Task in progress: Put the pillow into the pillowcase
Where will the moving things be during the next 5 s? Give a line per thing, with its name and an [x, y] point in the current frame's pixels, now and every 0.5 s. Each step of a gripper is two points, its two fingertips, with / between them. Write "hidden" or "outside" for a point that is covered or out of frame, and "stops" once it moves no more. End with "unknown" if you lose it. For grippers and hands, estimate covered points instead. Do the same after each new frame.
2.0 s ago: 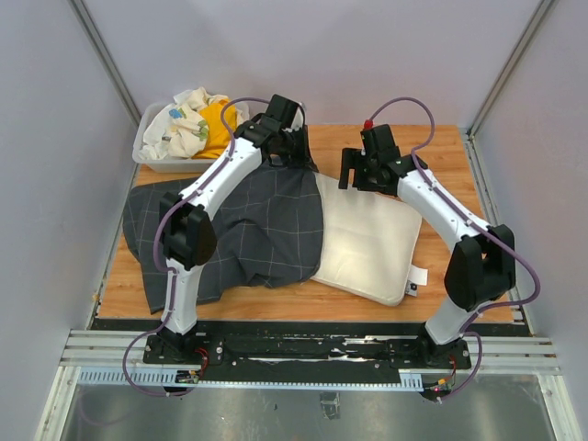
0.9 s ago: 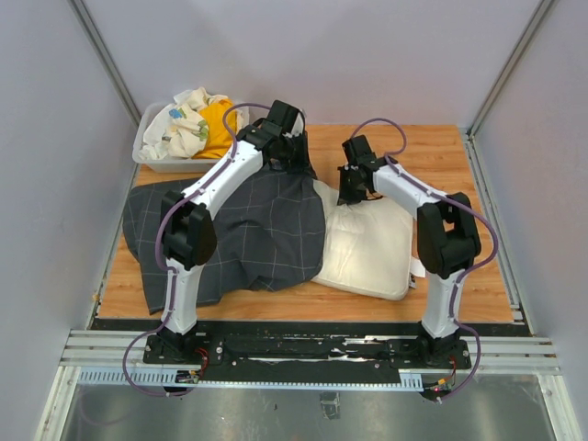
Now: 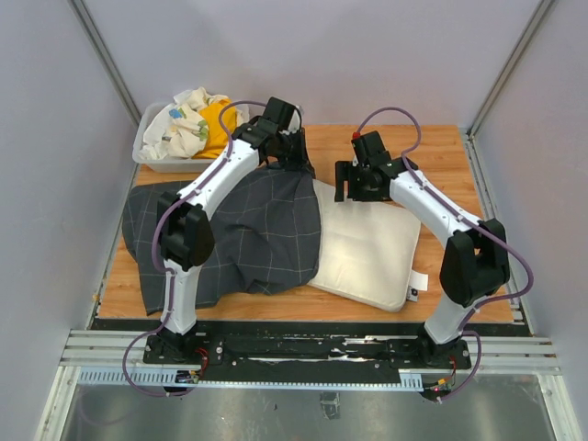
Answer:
robot's right gripper: [337, 199]/[362, 199] [333, 212]/[357, 212] [340, 213]/[341, 213] [346, 177]/[347, 177] [335, 196]/[360, 195] [332, 209]/[356, 209] [340, 209]/[342, 209] [343, 188]/[344, 188] [330, 176]/[331, 176] [338, 197]/[360, 197] [373, 214]/[402, 218]

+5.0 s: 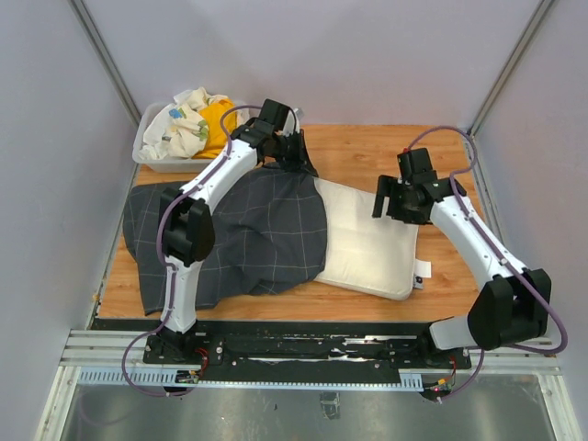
cream pillow with bear print: [363, 238] [363, 238] [346, 230] [333, 227] [322, 227] [324, 232] [324, 232] [324, 232] [324, 232] [321, 231] [314, 227]
dark grey checked pillowcase: [228, 235] [228, 235] [214, 237] [209, 231] [204, 226] [201, 225] [201, 224] stops
robot's left gripper: [315, 172]/[315, 172] [313, 175]/[313, 175] [312, 177]/[312, 177] [312, 173]/[312, 173] [311, 178]/[311, 178] [313, 179]/[320, 178] [277, 223]/[285, 223] [267, 250]/[277, 250] [263, 266]/[274, 267] [255, 263]/[255, 263] [269, 243]/[269, 243]
robot's right gripper: [376, 215]/[404, 220] [398, 212]/[423, 227] [370, 199]/[383, 210] [337, 181]/[350, 189] [344, 197]/[346, 198] [357, 203]/[370, 211] [354, 216]/[372, 222] [349, 248]/[369, 252] [346, 256]/[366, 258] [339, 262]/[360, 263] [344, 260]/[345, 260]

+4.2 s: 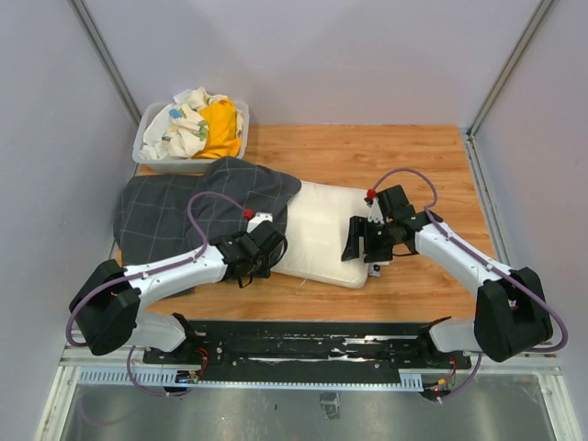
cream pillow with bear print: [324, 232] [318, 229] [311, 226] [305, 222] [306, 219] [306, 215] [307, 214] [303, 211] [298, 206] [305, 203] [305, 203]
dark grey checked pillowcase: [201, 224] [199, 222] [197, 220] [195, 219] [193, 220] [193, 209] [200, 214] [210, 197] [214, 174] stops
robot's left gripper: [257, 268]/[265, 269] [257, 259]/[257, 259] [276, 221]/[276, 221] [276, 183]/[276, 183] [293, 193]/[293, 193] [309, 175]/[309, 175] [309, 171]/[309, 171] [319, 154]/[319, 154] [339, 158]/[339, 158] [303, 139]/[314, 139] [261, 195]/[273, 197]
robot's right gripper: [343, 258]/[364, 260] [343, 262]/[350, 262] [347, 247]/[348, 247] [343, 221]/[344, 221] [340, 213]/[340, 213] [334, 215]/[335, 215] [326, 199]/[326, 200] [323, 201]/[323, 202] [347, 195]/[347, 196] [357, 189]/[357, 190] [357, 190]/[357, 190]

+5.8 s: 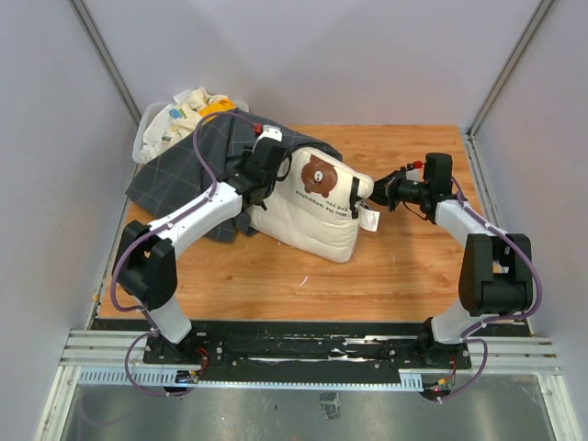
cream pillow with bear print: [306, 203] [313, 204] [321, 207] [324, 218] [327, 239] [326, 258] [326, 258] [322, 259] [314, 247] [321, 223] [337, 223]
dark grey checked pillowcase: [217, 175] [224, 177] [234, 189] [236, 222] [230, 241] [232, 239] [232, 239] [234, 241] [229, 243] [245, 210] [277, 197]
robot's left gripper: [247, 172]/[263, 175] [260, 170]/[260, 170] [306, 172]/[306, 172] [302, 203]/[302, 203] [296, 200]/[296, 200] [296, 200]/[296, 200] [299, 202]/[299, 202] [303, 210]/[303, 210] [303, 235]/[303, 235] [331, 202]/[331, 202] [342, 209]/[342, 209]
robot's right gripper: [357, 190]/[357, 191] [357, 190]/[357, 191] [356, 190]/[356, 191] [352, 185]/[353, 193] [363, 195]/[375, 211] [387, 216]/[408, 230] [367, 263]/[388, 275] [340, 278]/[361, 287] [330, 265]/[331, 265] [329, 228]/[330, 229] [350, 223]/[351, 224]

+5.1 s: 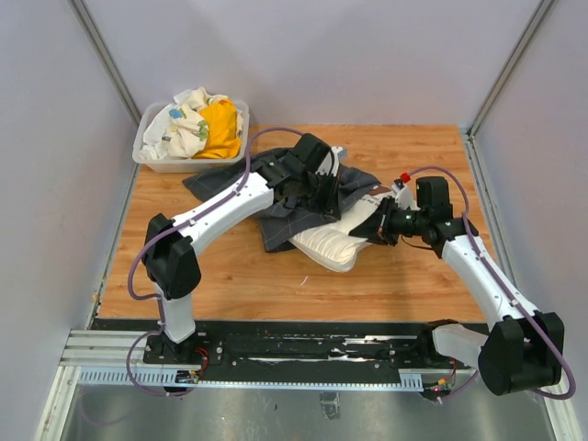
robot's left gripper: [341, 218]/[341, 218] [308, 203]/[320, 205] [265, 217]/[282, 221] [272, 216]/[284, 220] [274, 197]/[274, 197] [275, 204]/[286, 208] [287, 218]/[298, 223] [279, 220]/[281, 221] [276, 160]/[276, 160] [247, 107]/[257, 107] [272, 153]/[284, 155]
robot's right gripper: [351, 233]/[352, 234] [353, 243]/[354, 244] stops

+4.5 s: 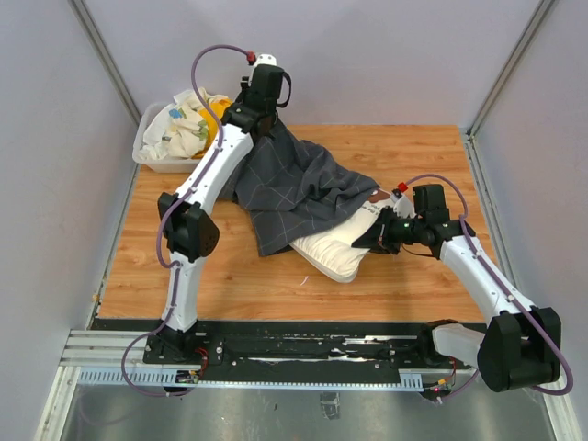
cream pillow with bear print: [342, 229] [342, 229] [342, 230] [344, 231] [345, 232] [344, 226] [346, 213] [356, 220] [362, 226] [365, 228] [368, 229]
dark grey checked pillowcase: [290, 187] [284, 186] [283, 185] [282, 184] [280, 182] [280, 181] [285, 184] [285, 199] [287, 208] [290, 213] [294, 218]
robot's left gripper: [248, 106]/[257, 106] [270, 152]/[283, 154] [303, 217]/[315, 224] [314, 225]/[328, 237] [309, 212]/[309, 212] [341, 187]/[341, 187] [347, 205]/[347, 205] [346, 213]/[346, 213] [354, 233]/[354, 233] [333, 237]/[345, 240] [230, 233]/[256, 230]
robot's right gripper: [354, 245]/[355, 246] [354, 245]/[355, 246] [354, 247]/[355, 248] [354, 247]/[355, 248] [354, 248]/[355, 249] [355, 237]/[356, 238] [352, 218]/[353, 219] [357, 234]/[358, 235] [387, 230]/[389, 230] [384, 243]/[386, 244] [381, 243]/[383, 244]

